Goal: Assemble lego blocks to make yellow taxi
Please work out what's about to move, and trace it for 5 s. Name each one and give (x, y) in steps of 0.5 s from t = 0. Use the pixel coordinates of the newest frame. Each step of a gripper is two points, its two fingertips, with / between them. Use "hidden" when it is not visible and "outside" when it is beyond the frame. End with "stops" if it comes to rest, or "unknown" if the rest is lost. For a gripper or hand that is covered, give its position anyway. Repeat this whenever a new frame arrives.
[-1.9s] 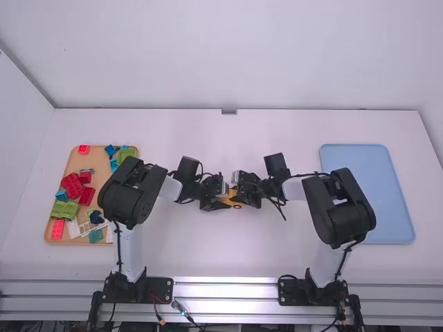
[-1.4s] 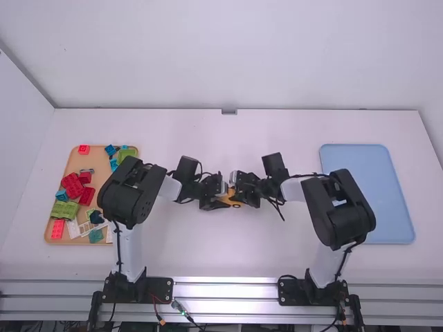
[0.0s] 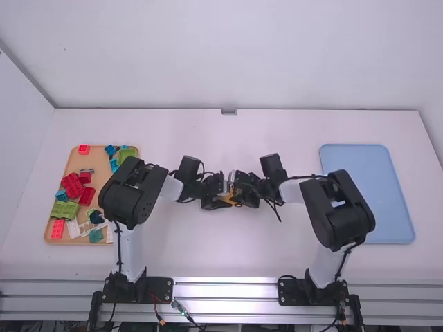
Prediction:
yellow toy car base with wheels: (230, 198) (232, 198) (233, 199) (242, 193) (263, 179) (285, 165) (321, 169) (356, 186) (353, 196) (353, 197) hidden
yellow roof block: (235, 193) (236, 194) (237, 195) (245, 190) (265, 176) (284, 162) (321, 166) (358, 184) (359, 196) (359, 198) hidden
robot's left gripper: (232, 190)/(232, 205) (232, 190)/(232, 204) (234, 188)/(233, 212) (224, 177)/(225, 203) (203, 159)/(209, 185) (202, 159)/(208, 185) (199, 153)/(206, 179) (199, 152)/(207, 178) (197, 149)/(207, 174) (181, 134)/(200, 156) (161, 125)/(189, 143)
robot's right gripper: (231, 198)/(233, 187) (237, 193)/(239, 180) (248, 200)/(252, 175) (232, 208)/(235, 184) (222, 203)/(225, 189) (255, 184)/(263, 173) (345, 169)/(363, 167) (348, 184)/(363, 184) (335, 181)/(361, 181) (317, 153)/(347, 145) (273, 150)/(300, 131)

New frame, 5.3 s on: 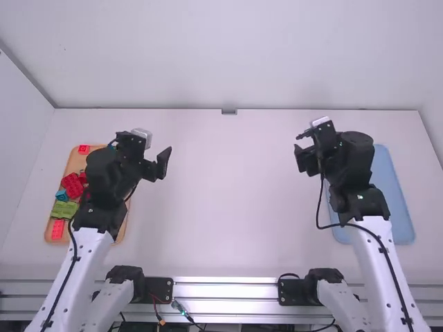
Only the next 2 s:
robot's left gripper: (145, 141)/(170, 149) (136, 170)/(151, 172) (144, 192)/(149, 193) (144, 191)/(144, 191) unknown
robot's right gripper: (299, 145)/(327, 134) (320, 149)/(339, 148) (320, 178)/(325, 178) (317, 191)/(317, 191) unknown

